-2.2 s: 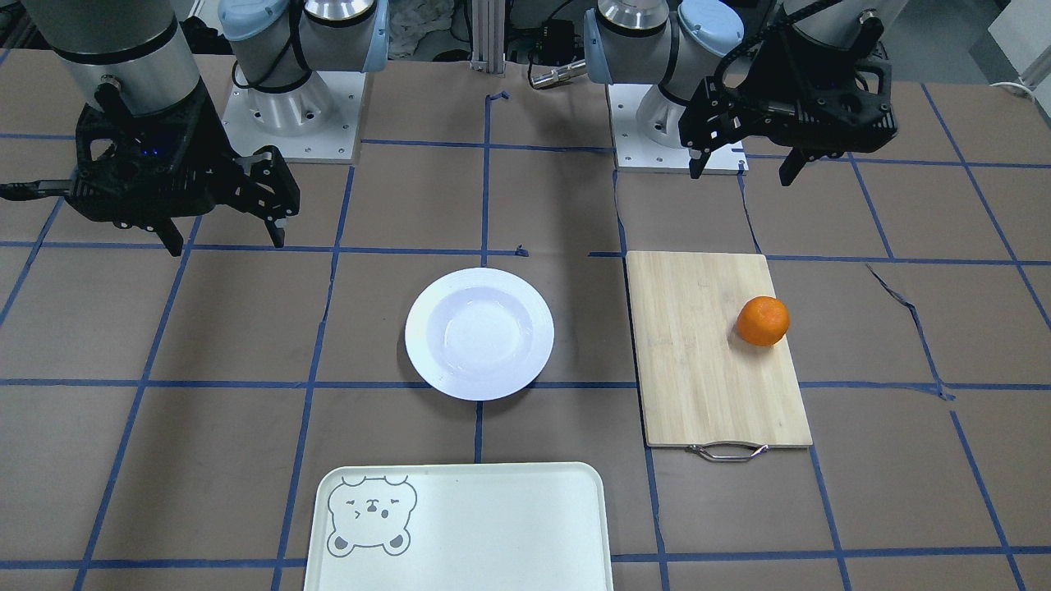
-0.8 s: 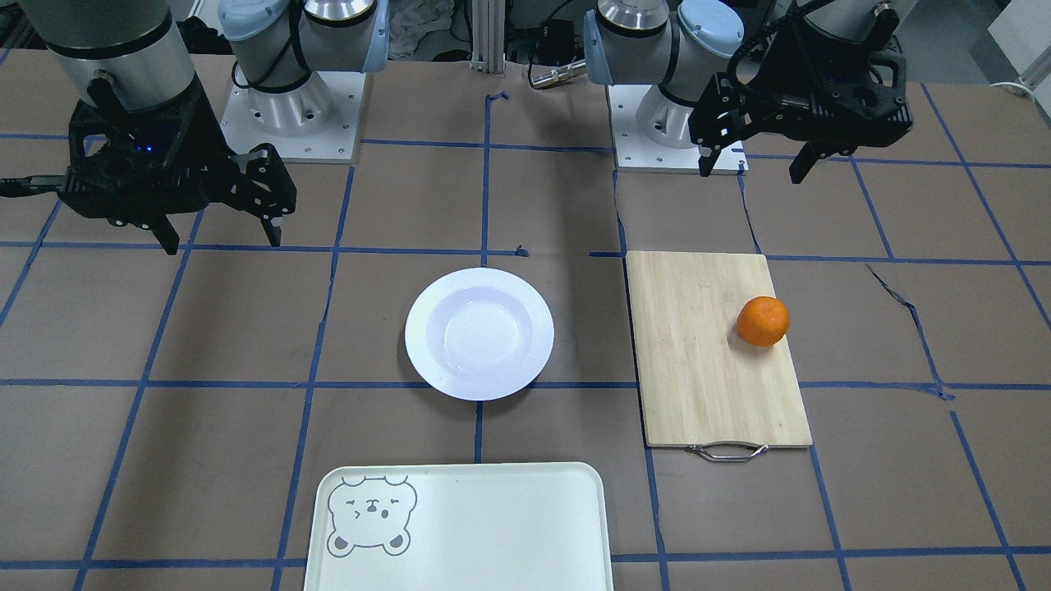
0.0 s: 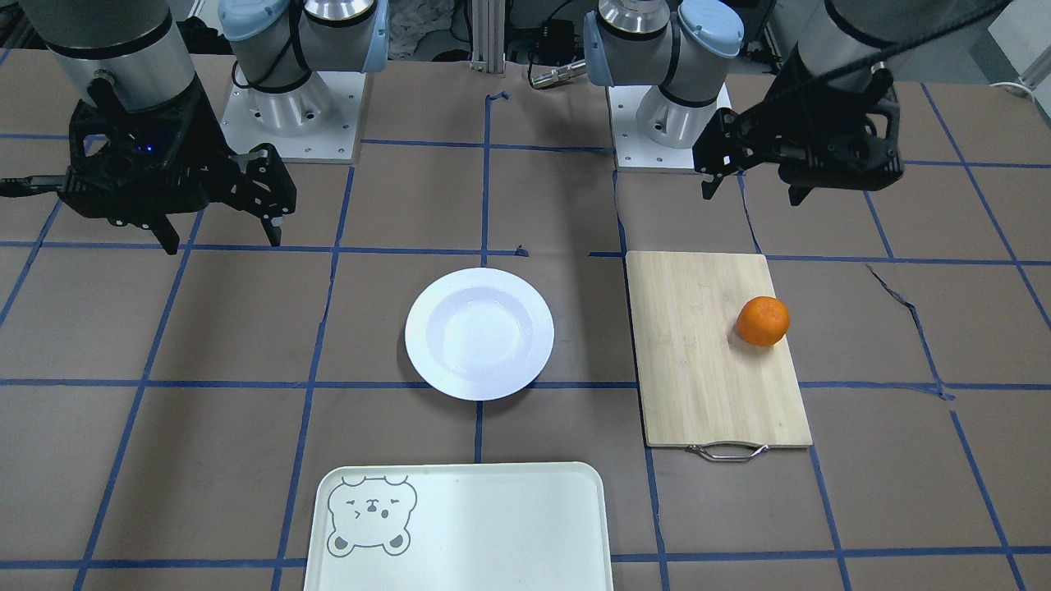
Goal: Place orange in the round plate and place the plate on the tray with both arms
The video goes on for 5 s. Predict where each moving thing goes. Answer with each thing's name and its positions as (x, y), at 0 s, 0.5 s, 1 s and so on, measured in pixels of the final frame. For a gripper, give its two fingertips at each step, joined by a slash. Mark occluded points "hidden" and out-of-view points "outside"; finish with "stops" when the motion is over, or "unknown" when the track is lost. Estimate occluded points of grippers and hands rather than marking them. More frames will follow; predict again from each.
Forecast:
orange: (762, 320) (762, 320) (760, 322) (757, 325) (736, 329) (712, 333) (622, 329) (531, 324) (507, 324) (499, 326) (491, 327)
robot's left gripper: (785, 201)/(706, 195) (774, 255)/(704, 252) (804, 295)/(742, 294) (784, 319)/(727, 315) (778, 322)/(734, 318) (734, 329)/(690, 327) (632, 321)/(589, 326) (543, 311)/(501, 320) (513, 314)/(471, 323) (531, 329)/(471, 337) (593, 277)/(520, 279)
robot's right gripper: (275, 243)/(182, 249) (275, 243)/(182, 250) (275, 243)/(182, 250) (275, 243)/(182, 249) (275, 243)/(182, 249) (275, 243)/(182, 249) (275, 242)/(182, 249) (276, 242)/(182, 249) (276, 243)/(183, 250) (294, 248)/(204, 257) (362, 317)/(293, 325)

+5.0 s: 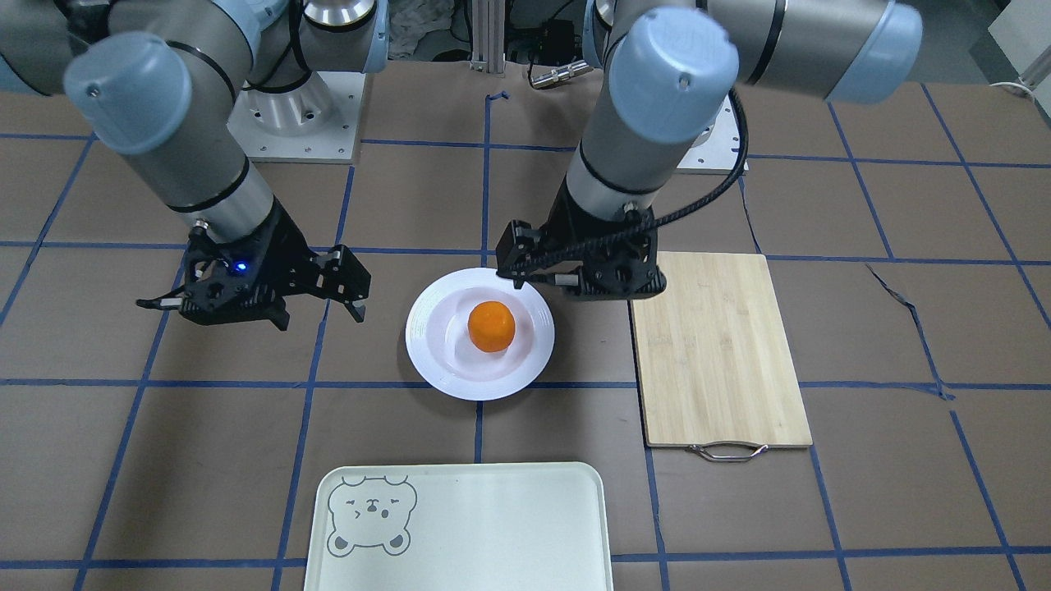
orange: (491, 327) (491, 327) (491, 327) (491, 327) (490, 329) (489, 330) (490, 347) (484, 369) (464, 398) (458, 513) (462, 549)
white round plate: (479, 333) (479, 333) (479, 333) (479, 334) (479, 334) (478, 335) (476, 349) (467, 369) (445, 402) (436, 507) (443, 536)
robot's left gripper: (590, 282)/(519, 284) (635, 180)/(555, 177) (641, 162)/(563, 156) (662, 177)/(581, 163) (706, 187)/(623, 171) (707, 169)/(626, 153) (706, 166)/(625, 149) stops
robot's right gripper: (360, 315)/(290, 323) (414, 341)/(361, 346) (452, 342)/(402, 348) (454, 336)/(406, 341) (453, 335)/(412, 338) (442, 338)/(429, 339) (437, 341)/(432, 342) (430, 359)/(427, 359) (403, 393)/(400, 393) (390, 507)/(387, 507) (394, 535)/(391, 534)

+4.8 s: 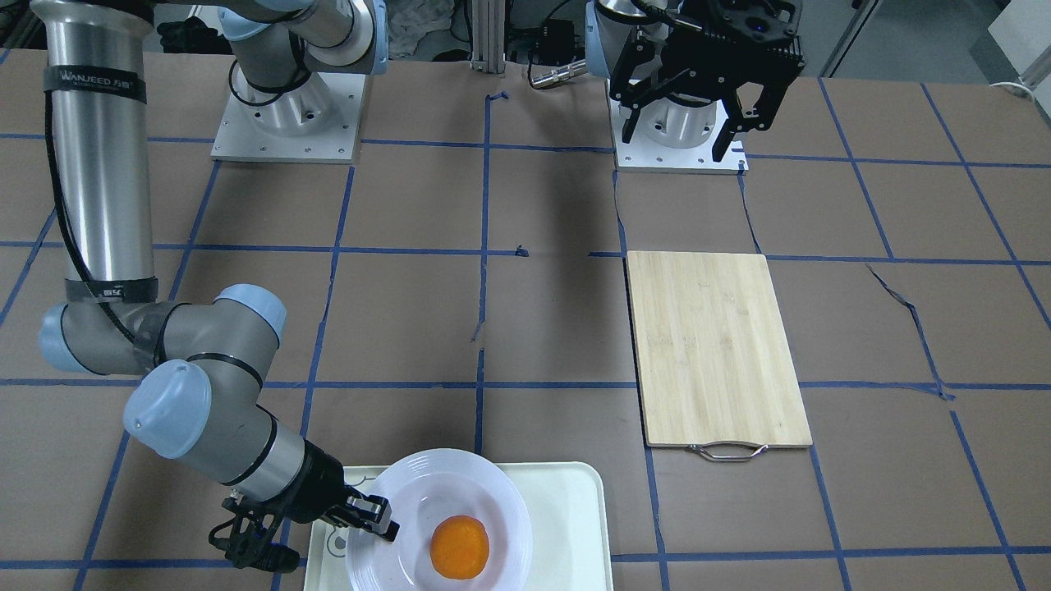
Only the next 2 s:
robot's right gripper: (394, 533)/(391, 532) (395, 542)/(379, 538) (363, 547)/(305, 535) (305, 429)/(229, 422) (268, 291)/(175, 293)

